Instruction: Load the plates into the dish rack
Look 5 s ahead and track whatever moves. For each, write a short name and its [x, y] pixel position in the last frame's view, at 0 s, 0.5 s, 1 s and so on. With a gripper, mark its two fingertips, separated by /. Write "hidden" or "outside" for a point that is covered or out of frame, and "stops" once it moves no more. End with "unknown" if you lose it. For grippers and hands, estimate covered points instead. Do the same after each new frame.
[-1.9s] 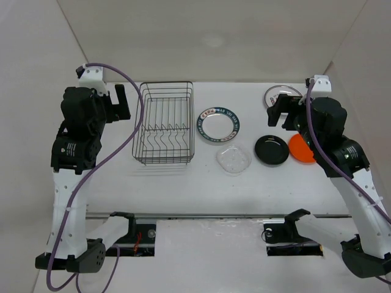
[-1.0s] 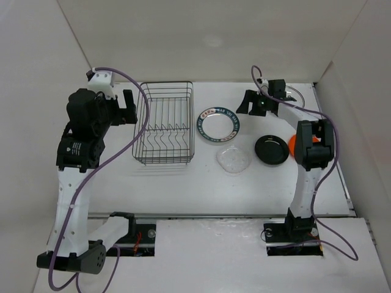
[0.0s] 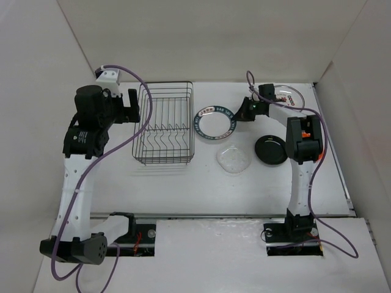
white plate with green rim: [215, 123] [239, 83] [209, 106] [208, 104] [211, 98] [182, 108] [150, 118] [135, 126] [142, 129] stops
robot's left gripper: [112, 104]/[138, 106] [148, 81]/[168, 86] [185, 88]/[197, 96] [184, 93]/[197, 101] [181, 88]/[194, 96] [189, 94]/[189, 94] [120, 110]/[121, 110] [122, 125]/[124, 125] [120, 124]/[134, 125] [119, 109]/[145, 111] [130, 96]/[155, 101]
robot's right gripper: [234, 119]/[234, 119] [260, 81]/[260, 81] [229, 97]/[229, 97] [228, 95]/[228, 95] [234, 89]/[234, 89] [225, 93]/[237, 88] [227, 98]/[246, 98] [226, 101]/[246, 101] [229, 101]/[248, 101] [285, 101]/[302, 111] [294, 109]/[304, 120]

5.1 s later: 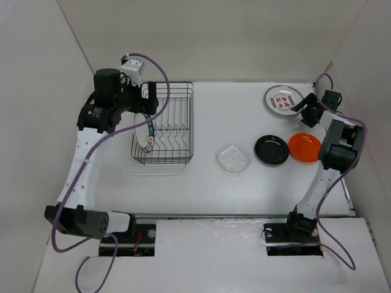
white plate with red characters: [284, 100] [283, 100] [276, 94] [253, 79] [206, 87] [193, 86] [167, 92] [145, 114] [146, 125] [149, 128] [150, 129]
robot's left gripper: [134, 96]/[158, 102] [137, 97]/[159, 103] [136, 99]/[157, 103] [152, 71]/[170, 78] [172, 75]/[185, 81] [182, 83]/[182, 83] [149, 89]/[151, 89] [135, 115]/[137, 115] [138, 122]/[140, 123] [142, 125]/[150, 126] [141, 84]/[167, 89]
robot's right gripper: [292, 109]/[301, 120] [294, 111]/[297, 114] [294, 109]/[294, 109] [272, 83]/[272, 83] [230, 85]/[230, 85] [219, 85]/[219, 85] [217, 82]/[233, 84] [227, 87]/[246, 90] [229, 92]/[248, 95] [233, 111]/[251, 109] [232, 140]/[244, 136]

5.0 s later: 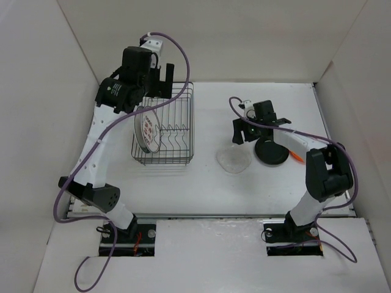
clear plate: [234, 158] [232, 160] [224, 153] [215, 116] [219, 109] [202, 113] [169, 118] [161, 124] [163, 129] [167, 134] [167, 134]
robot's left gripper: [141, 83]/[168, 88] [148, 89]/[174, 95] [151, 92]/[175, 99] [184, 86]/[203, 97] [204, 98]/[212, 105] [197, 106]/[198, 107] [155, 116]/[156, 116] [149, 119]/[151, 119] [153, 124]/[159, 125] [158, 108]/[181, 114] [174, 80]/[198, 87]
robot's right gripper: [232, 141]/[244, 137] [235, 153]/[243, 151] [237, 149]/[237, 149] [233, 111]/[233, 111] [237, 107]/[237, 107] [227, 106]/[247, 106] [228, 116]/[249, 117] [227, 117]/[248, 119] [239, 117]/[260, 121] [280, 149]/[295, 163] [277, 158]/[287, 166]

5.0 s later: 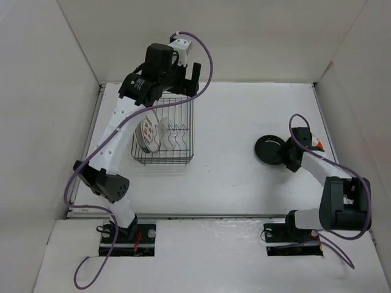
black plate: [272, 150] [265, 146] [259, 135] [239, 122] [238, 118] [221, 109] [183, 101] [171, 117] [170, 118] [167, 122] [169, 126]
robot's left gripper: [174, 80]/[198, 87] [179, 87]/[201, 94] [187, 89]/[207, 99] [215, 96]/[225, 107] [220, 110]/[225, 117] [218, 116]/[219, 116] [163, 105]/[164, 105] [163, 120]/[165, 120] [161, 118]/[163, 118] [159, 124]/[160, 124] [163, 130]/[166, 130]
robot's right gripper: [277, 158]/[287, 166] [279, 154]/[279, 154] [276, 136]/[276, 136] [258, 123]/[258, 123] [256, 120]/[256, 120] [246, 115]/[263, 117] [264, 114]/[285, 122] [280, 126]/[300, 137] [277, 127]/[297, 137] [278, 128]/[298, 139] [287, 128]/[306, 140]

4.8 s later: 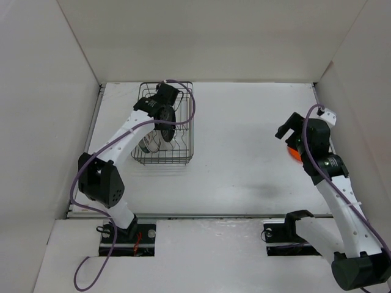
black plate: [168, 125] [171, 130] [173, 134] stops
orange plate: [305, 148] [305, 148] [305, 148] [304, 147] [297, 142] [294, 138] [281, 131] [265, 115] [250, 110] [238, 110] [199, 96]
robot's left gripper: [161, 128]/[162, 128] [164, 132]/[175, 133] [173, 122]/[194, 128] [178, 117]/[199, 124] [179, 112]/[200, 120] [180, 104]/[200, 110] [185, 104]/[204, 111] [204, 96]/[219, 104] [218, 99]/[227, 108] [226, 108]/[227, 109] [197, 104]/[198, 104]
robot's right gripper: [281, 128]/[300, 139] [297, 141]/[312, 158] [302, 154]/[312, 169] [306, 153]/[313, 163] [310, 153]/[310, 153] [309, 144]/[309, 144] [297, 137]/[297, 137] [284, 119]/[284, 119] [265, 112]/[265, 112] [258, 109]/[258, 109] [252, 109]/[268, 113]

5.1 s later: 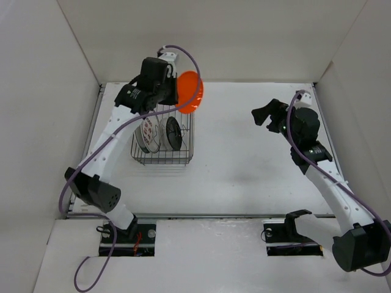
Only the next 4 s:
orange plate: [189, 92] [169, 112] [174, 117] [177, 119] [174, 118] [175, 121] [180, 133] stops
robot's left gripper: [176, 97]/[178, 97] [159, 114]/[161, 115] [164, 117]/[165, 117] [168, 120]/[169, 120] [165, 120]/[166, 120] [166, 123]/[168, 123] [165, 123]/[182, 126] [127, 93]/[153, 93] [65, 102]/[100, 96]
robot's right gripper: [253, 110]/[270, 115] [257, 117]/[274, 124] [261, 118]/[278, 125] [262, 121]/[280, 129] [262, 122]/[279, 129] [262, 123]/[279, 131] [262, 124]/[279, 131] [265, 109]/[286, 113] [293, 110]/[319, 116]

